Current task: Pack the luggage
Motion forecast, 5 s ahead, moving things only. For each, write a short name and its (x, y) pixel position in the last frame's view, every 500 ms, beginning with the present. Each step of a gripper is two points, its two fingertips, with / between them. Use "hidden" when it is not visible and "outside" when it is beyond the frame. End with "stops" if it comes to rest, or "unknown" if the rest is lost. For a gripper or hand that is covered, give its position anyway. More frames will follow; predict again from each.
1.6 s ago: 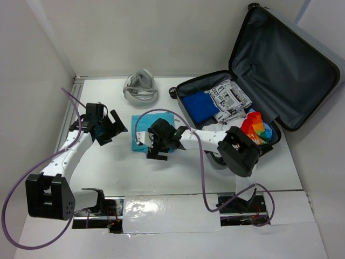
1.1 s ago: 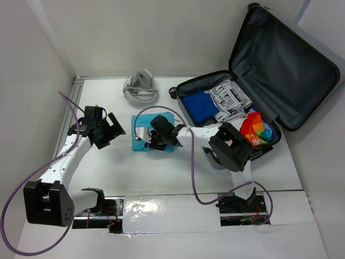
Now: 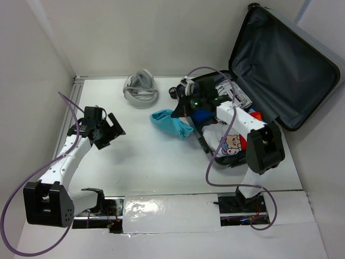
folded turquoise shirt: (171, 124) (189, 127) (206, 130) (221, 133) (233, 130) (239, 129) (240, 129) (240, 129) (240, 129) (240, 130) (238, 132)
robot's left gripper: (110, 143)/(124, 133) (115, 144)/(129, 134) (118, 140)/(131, 131) (120, 139)/(134, 131) (123, 137)/(136, 129) (123, 136)/(137, 129) (123, 134)/(136, 127) (123, 134)/(137, 126) (123, 135)/(137, 128) (122, 135)/(137, 128) (123, 128)/(137, 121)
robot's right gripper: (172, 116)/(172, 116) (196, 108)/(196, 108) (231, 121)/(231, 121) (242, 127)/(242, 127) (251, 122)/(251, 122) (251, 116)/(257, 118) (230, 108)/(241, 108) (214, 136)/(224, 135) (218, 140)/(227, 139) (225, 144)/(225, 144) (221, 147)/(229, 148)

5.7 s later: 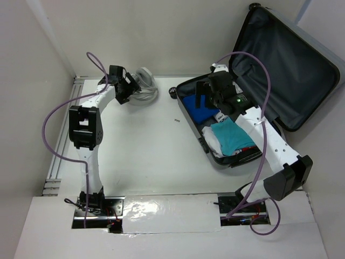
grey headphones: (141, 87) (144, 87) (148, 93) (148, 99) (148, 103) (161, 101) (193, 95) (213, 96) (210, 98) (212, 101) (213, 101)
robot's left gripper: (129, 100)/(140, 90) (131, 99)/(137, 93) (135, 103)/(140, 100) (131, 112)/(136, 109) (133, 117)/(138, 114) (134, 119)/(147, 112) (140, 115)/(155, 111) (142, 119)/(157, 116) stops
robot's right gripper: (197, 102)/(217, 101) (201, 98)/(220, 98) (193, 102)/(212, 99) (166, 114)/(181, 109) (157, 111)/(171, 108) (165, 108)/(169, 107) (217, 87)/(222, 88) (221, 104)/(225, 105) (216, 99)/(231, 105) (223, 83)/(231, 85) (222, 91)/(225, 92)

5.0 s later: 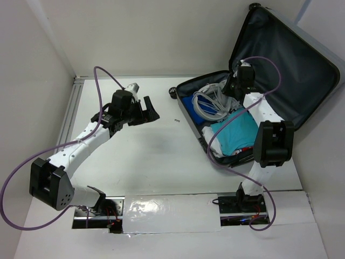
grey hard-shell suitcase: (257, 91) (257, 91) (257, 91) (257, 91) (258, 91) (256, 92) (236, 99) (220, 112) (220, 112) (220, 112) (210, 113)
robot's left gripper: (144, 119)/(159, 116) (144, 120)/(159, 117) (143, 121)/(158, 118) (145, 119)/(160, 115) (145, 120)/(161, 116) (144, 120)/(159, 117) (139, 126)/(155, 122) (127, 131)/(144, 126) (121, 135)/(138, 129) (143, 133)/(157, 128) (161, 119)/(173, 115)
robot's right gripper: (222, 91)/(225, 92) (239, 52)/(261, 50) (277, 54)/(298, 47) (259, 44)/(279, 32) (287, 40)/(309, 30) (301, 41)/(301, 41) (223, 48)/(223, 48) (145, 125)/(159, 108) (225, 71)/(247, 76) (268, 95)/(280, 100) (246, 105)/(252, 108)

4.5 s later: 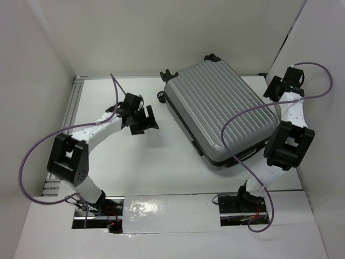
grey hard-shell suitcase: (220, 112) (207, 113) (164, 115) (157, 118) (157, 119) (157, 119) (157, 119) (157, 119) (157, 119) (159, 117) (164, 112)
robot's left gripper: (145, 132)/(158, 127) (161, 118)/(172, 114) (137, 96)/(148, 90) (125, 88)/(137, 82) (95, 87)/(110, 76) (95, 144)/(106, 129) (103, 165)/(108, 157) (104, 166)/(111, 155) (102, 162)/(108, 151) (110, 152)/(113, 147) (114, 145)/(114, 144)
robot's right gripper: (267, 96)/(278, 101) (245, 105)/(251, 108) (197, 126)/(202, 125) (211, 106)/(227, 110) (214, 82)/(230, 86) (190, 64)/(203, 68) (193, 79)/(206, 83) (195, 86)/(207, 88) (196, 89)/(208, 90) (199, 92)/(211, 93) (205, 85)/(217, 84)

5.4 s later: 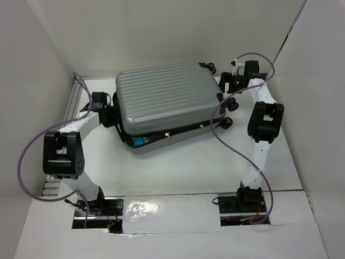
grey hard-shell suitcase: (171, 106) (172, 102) (173, 98) (169, 98) (166, 97) stops
robot's left gripper: (118, 123)/(118, 123) (121, 102)/(121, 102) (123, 98)/(123, 98) (121, 97)/(122, 97) (119, 95)/(119, 95) (121, 94)/(121, 94) stops
robot's right gripper: (214, 92)/(226, 93) (225, 97)/(239, 97) (224, 93)/(238, 95) (221, 81)/(236, 83) (217, 73)/(232, 74) (204, 60)/(219, 55) (210, 100)/(225, 92) (232, 92)/(249, 96) (228, 72)/(242, 75) (224, 84)/(235, 73) (217, 81)/(222, 74)

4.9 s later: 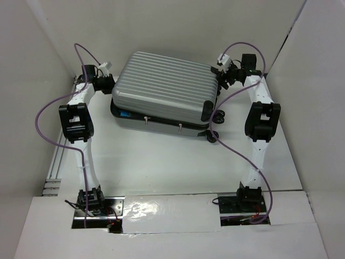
grey hard-shell suitcase: (167, 96) (164, 94) (160, 90) (162, 93) (161, 94) (161, 94) (164, 95) stops
robot's left gripper: (120, 91)/(120, 91) (119, 91)/(119, 91) (119, 90)/(119, 90) (118, 90)/(119, 90) (118, 90)/(118, 90) (114, 95)/(115, 95) (114, 104)/(114, 104) (114, 106)/(115, 106) stops
robot's right gripper: (217, 84)/(223, 74) (219, 77)/(224, 69) (213, 60)/(219, 51) (216, 72)/(223, 64) (214, 66)/(228, 55) (198, 60)/(218, 52) (175, 124)/(190, 118) (185, 126)/(197, 124) (188, 121)/(196, 120) (191, 120)/(192, 120) (196, 118)/(196, 118)

